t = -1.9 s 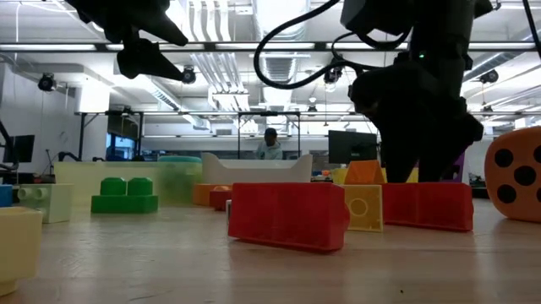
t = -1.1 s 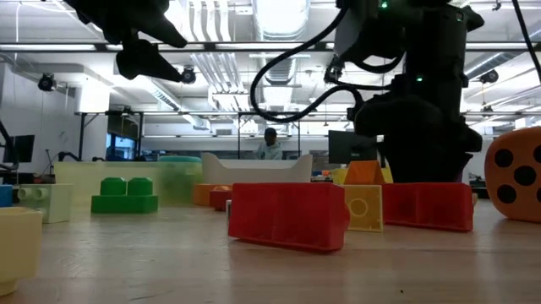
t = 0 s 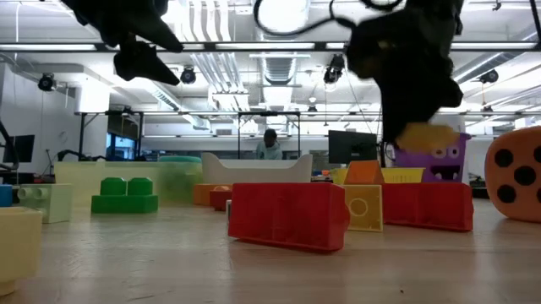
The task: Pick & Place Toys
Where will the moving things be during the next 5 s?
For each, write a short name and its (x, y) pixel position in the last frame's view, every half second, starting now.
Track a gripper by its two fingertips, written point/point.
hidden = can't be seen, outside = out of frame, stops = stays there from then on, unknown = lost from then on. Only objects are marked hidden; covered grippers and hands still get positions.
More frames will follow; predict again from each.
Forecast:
yellow toy block: (427, 138) (372, 120) hidden hidden hidden hidden hidden hidden hidden hidden hidden
robot's left gripper: (178, 84)/(180, 53) (172, 90)/(173, 62) stops
robot's right gripper: (385, 141)/(394, 146) (350, 123)/(360, 126) (341, 163)/(352, 163) (345, 176)/(356, 176) (347, 190)/(358, 189) (345, 192)/(356, 191) (341, 192)/(360, 191) (338, 186)/(363, 185) (353, 142)/(371, 144) (365, 116)/(382, 123) (361, 119)/(381, 118)

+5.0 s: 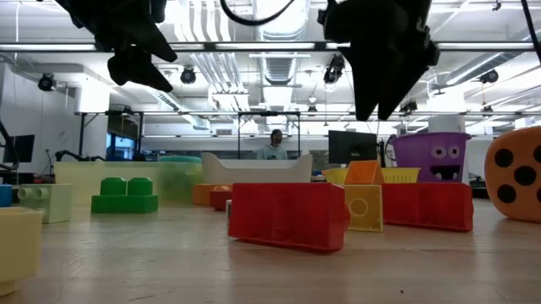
orange toy block: (364, 182) (364, 182) (365, 182) (365, 182) (364, 166) (362, 141) (358, 114) (359, 126) (360, 152) (353, 165) (346, 172)
robot's right gripper: (361, 119)/(381, 118) (367, 153)/(382, 140) (361, 163)/(375, 148) (363, 174)/(375, 158) (378, 180)/(381, 173) (384, 176)/(384, 176) (363, 105)/(363, 105) (370, 122)/(370, 122) (374, 156)/(374, 156) (357, 164)/(357, 164) (356, 179)/(356, 179)

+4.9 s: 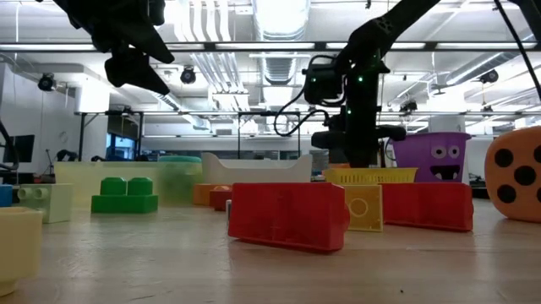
robot's right gripper: (356, 178)/(356, 178) (356, 181)/(356, 181) (356, 181)/(356, 181) (355, 182)/(355, 182) (349, 183)/(362, 180) (348, 169)/(362, 167) (348, 160)/(362, 158) (369, 115)/(378, 122) (417, 125)/(425, 132) (395, 149)/(402, 153) (426, 203)/(428, 197)

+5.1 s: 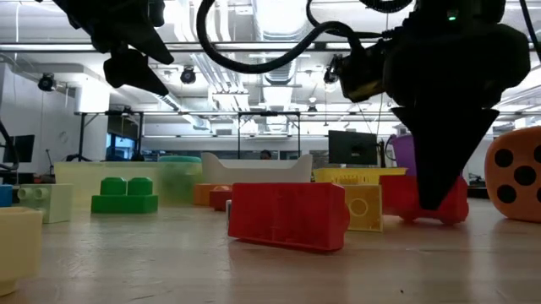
long red toy block: (423, 199) (422, 207) (402, 144) (382, 98) (360, 112) (374, 142) (379, 161) (375, 165) (378, 175) hidden hidden
robot's left gripper: (167, 94)/(170, 64) (167, 94)/(170, 64) (167, 94)/(170, 64) (167, 94)/(170, 64) (184, 80)/(192, 49) (183, 84)/(190, 55) stops
robot's right gripper: (428, 211)/(430, 203) (427, 224)/(427, 218) (416, 181)/(418, 179) (382, 103)/(390, 105) (360, 121)/(369, 120) (376, 149)/(385, 147) (378, 169)/(389, 166) (374, 172)/(386, 171) (374, 183)/(385, 180) (373, 187)/(384, 184) (372, 189)/(388, 185)

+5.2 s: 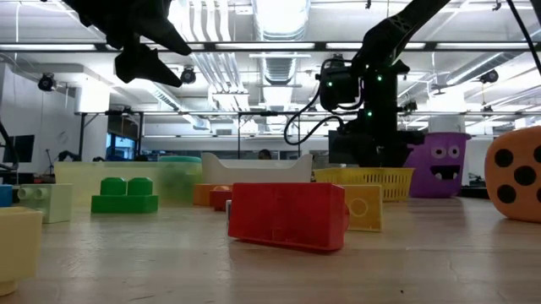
robot's left gripper: (182, 85)/(189, 55) (182, 85)/(188, 54) (176, 90)/(182, 61) (162, 109)/(176, 79) (199, 113)/(226, 86) (204, 138)/(235, 122) (175, 109)/(197, 93) (169, 103)/(182, 64) (200, 111)/(225, 69) (248, 133)/(288, 103) (255, 172)/(304, 153)
robot's right gripper: (371, 189)/(388, 185) (368, 184)/(386, 180) (355, 157)/(368, 154) (368, 125)/(378, 125) (382, 118)/(393, 116) (454, 138)/(459, 133) (475, 87)/(477, 92) outside outside outside outside

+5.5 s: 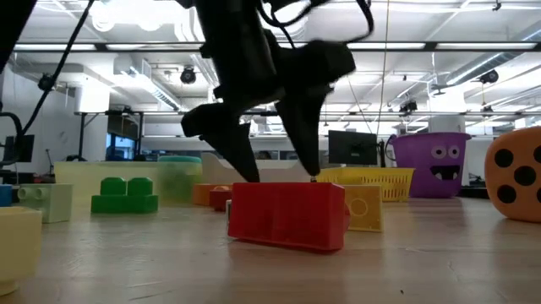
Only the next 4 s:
robot's left gripper: (257, 183)/(311, 173) (263, 183)/(321, 174) (263, 196)/(322, 189) (281, 178)/(336, 170) (278, 174)/(336, 164) (264, 166)/(321, 161) (263, 168)/(328, 158) (258, 186)/(329, 173) (244, 209)/(314, 202)

